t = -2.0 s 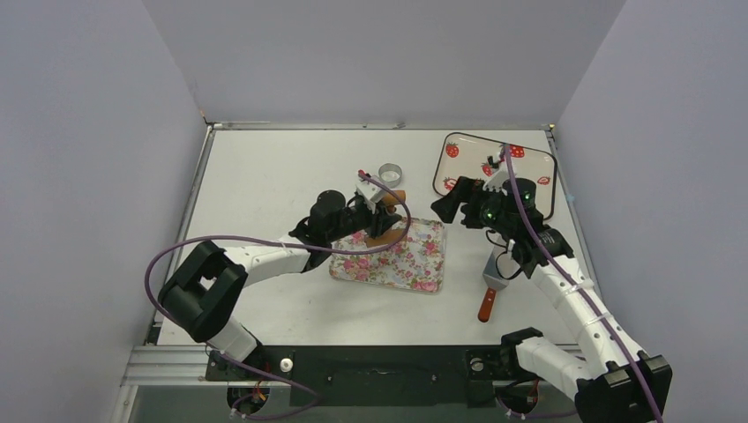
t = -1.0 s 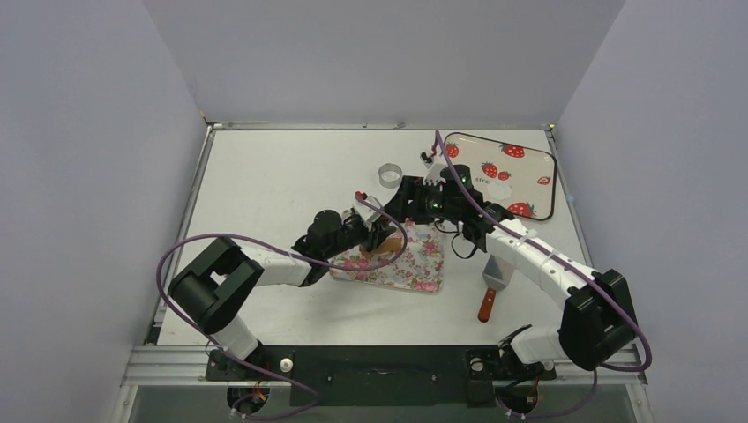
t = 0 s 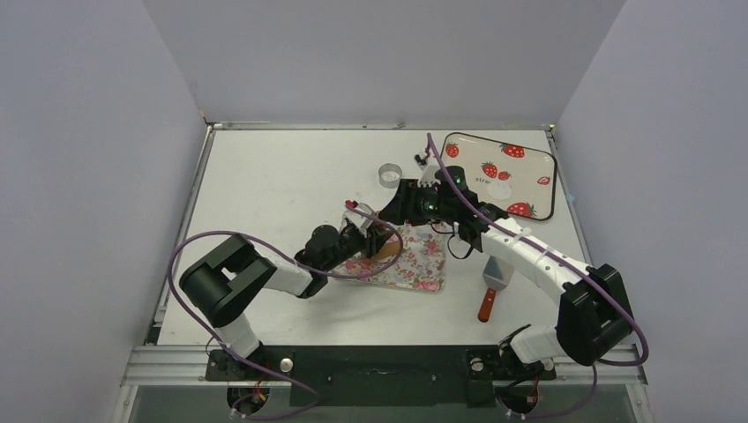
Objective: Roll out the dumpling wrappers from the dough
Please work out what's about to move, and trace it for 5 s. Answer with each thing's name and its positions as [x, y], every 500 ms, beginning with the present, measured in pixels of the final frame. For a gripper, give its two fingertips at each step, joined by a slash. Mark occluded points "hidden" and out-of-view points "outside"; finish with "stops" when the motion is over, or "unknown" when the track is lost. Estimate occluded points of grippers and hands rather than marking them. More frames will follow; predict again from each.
wooden double-ended roller: [381, 237] [381, 241] [383, 244] [389, 249] [398, 259] [400, 249] [399, 236] [400, 234] [400, 232] [398, 228] [391, 229]
left gripper: [378, 233]/[386, 241] [379, 236]/[386, 244] [380, 239]/[388, 247] [385, 245]/[391, 253] [396, 255]/[398, 265] [398, 245]/[400, 254] [397, 233]/[401, 241] [397, 231]/[401, 239] [397, 228]/[401, 236] [395, 225]/[399, 233] [387, 225]/[393, 234]
right gripper: [379, 215]/[393, 226] [380, 218]/[394, 228] [381, 221]/[394, 231] [385, 224]/[397, 233] [391, 227]/[404, 236] [395, 216]/[408, 227] [399, 210]/[412, 221] [401, 209]/[414, 221] [403, 209]/[416, 221] [406, 210]/[419, 221] [410, 211]/[424, 222]

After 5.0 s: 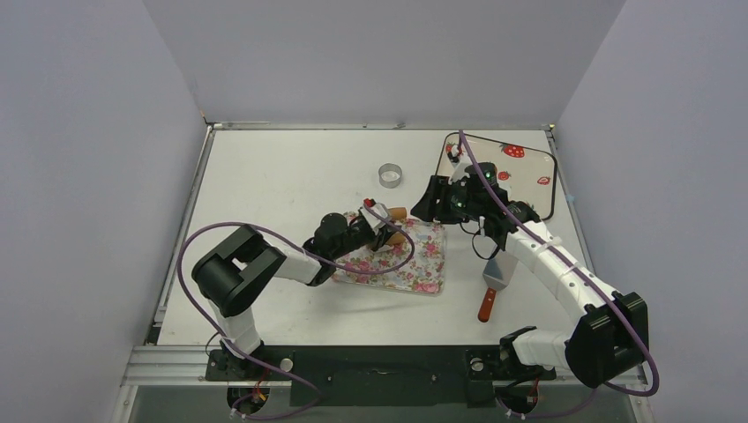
wooden double-ended roller: [390, 229] [390, 226] [389, 222] [389, 219] [392, 217] [392, 223] [385, 232] [381, 232] [381, 228] [379, 224] [377, 222]
left gripper: [387, 226]/[393, 234] [386, 222]/[392, 230] [385, 219]/[392, 226] [385, 216]/[392, 223] [388, 213]/[395, 220] [389, 219]/[395, 227] [382, 228]/[388, 235] [378, 229]/[385, 236] [377, 225]/[385, 231] [374, 222]/[384, 227] [372, 220]/[383, 224]

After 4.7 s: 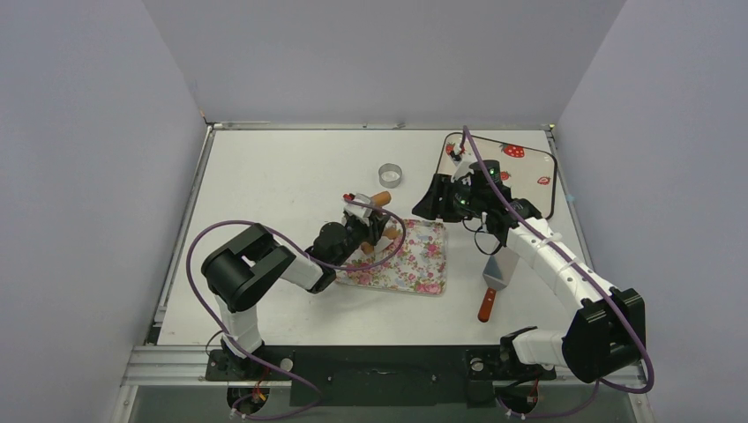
wooden double-ended roller: [378, 223] [376, 221] [381, 223] [392, 237] [391, 234] [388, 225] [393, 221] [390, 228] [390, 227] [390, 223] [389, 217]
metal spatula with red-brown handle: [497, 278] [497, 278] [497, 278] [497, 278] [497, 278] [497, 278] [497, 278] [497, 278] [480, 266] [458, 249] [438, 255]
left gripper: [373, 221]/[383, 226] [372, 219]/[382, 223] [376, 220]/[386, 227] [390, 233]/[395, 242] [389, 230]/[394, 238] [385, 222]/[392, 230] [389, 218]/[396, 226] [386, 225]/[393, 232] [386, 224]/[393, 231] [386, 221]/[393, 228] [384, 216]/[392, 222]
right gripper: [411, 211]/[427, 220] [413, 210]/[428, 220] [414, 209]/[429, 219] [416, 202]/[432, 214] [415, 205]/[432, 217] [421, 208]/[437, 221] [437, 220]/[455, 235] [465, 266]/[490, 282] [464, 281]/[487, 291] [454, 285]/[472, 287] [441, 296]/[457, 294]

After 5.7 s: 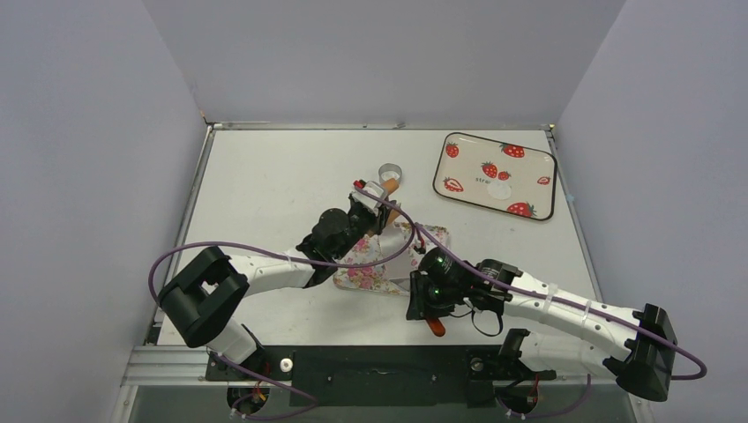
wooden double-ended roller: [387, 206] [389, 210] [389, 214] [391, 218] [393, 223] [371, 204] [381, 200] [387, 209] [387, 206] [387, 206] [388, 214]
metal spatula with red-brown handle: [410, 280] [413, 283] [417, 286] [421, 281] [425, 275] [487, 242] [503, 260] [503, 264] stops
left gripper: [381, 207]/[390, 210] [383, 209]/[393, 214] [383, 211]/[394, 217] [385, 215]/[395, 221] [388, 218]/[396, 225] [366, 201]/[377, 206] [376, 198]/[387, 203] [381, 208]/[392, 211] [381, 205]/[392, 209] [381, 204]/[392, 208] [382, 213]/[392, 217]
right gripper: [421, 317]/[437, 311] [424, 318]/[440, 313] [429, 322]/[444, 317] [431, 319]/[447, 313] [434, 314]/[450, 310] [469, 283]/[483, 287] [479, 292]/[493, 298] [480, 297]/[494, 303] stops

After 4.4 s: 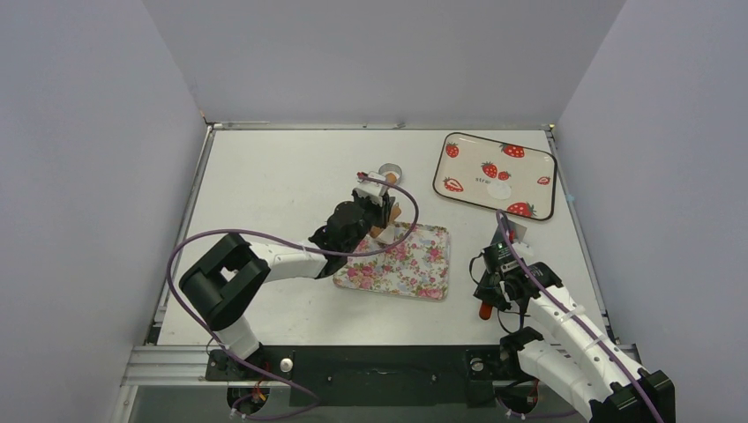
wooden double-ended roller: [387, 204] [387, 213] [388, 222] [384, 224] [379, 221] [377, 222] [381, 242] [393, 252] [376, 207] [373, 209] [372, 211]
left gripper: [381, 203]/[392, 207] [382, 212]/[392, 216] [382, 221]/[392, 225] [379, 222]/[388, 227] [375, 219]/[383, 225] [372, 219]/[382, 225] [377, 237]/[386, 245] [392, 246]/[397, 255] [372, 205]/[382, 210] [367, 207]/[378, 211] [367, 209]/[378, 214]
right gripper: [482, 299]/[496, 304] [482, 299]/[496, 304] [482, 299]/[496, 304] [482, 300]/[496, 305] [482, 299]/[496, 304] [482, 299]/[496, 304] [482, 299]/[496, 303] [482, 297]/[496, 302] [482, 296]/[496, 300] [473, 289]/[493, 299] [461, 254]/[482, 265]

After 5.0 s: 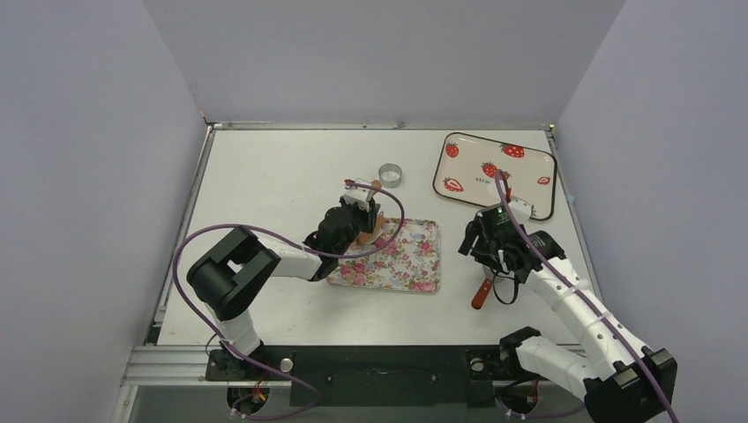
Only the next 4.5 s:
wooden double-ended roller: [372, 211] [369, 211] [364, 213] [362, 221] [382, 254] [390, 250] [380, 214] [353, 212] [353, 222] [361, 234]
floral tray: [385, 254] [385, 254] [383, 254] [382, 257] [383, 270] stops
left gripper: [367, 209]/[378, 214] [365, 209]/[375, 214] [359, 211]/[369, 216] [358, 218]/[368, 224] [377, 250]/[384, 258] [387, 247]/[392, 255] [376, 211]/[383, 218] [349, 209]/[359, 214] [348, 220]/[358, 224] [356, 231]/[366, 236]
right gripper: [460, 251]/[482, 263] [432, 245]/[447, 252] [429, 245]/[441, 250] [427, 244]/[437, 248] [428, 237]/[438, 241] [428, 247]/[437, 251] stops

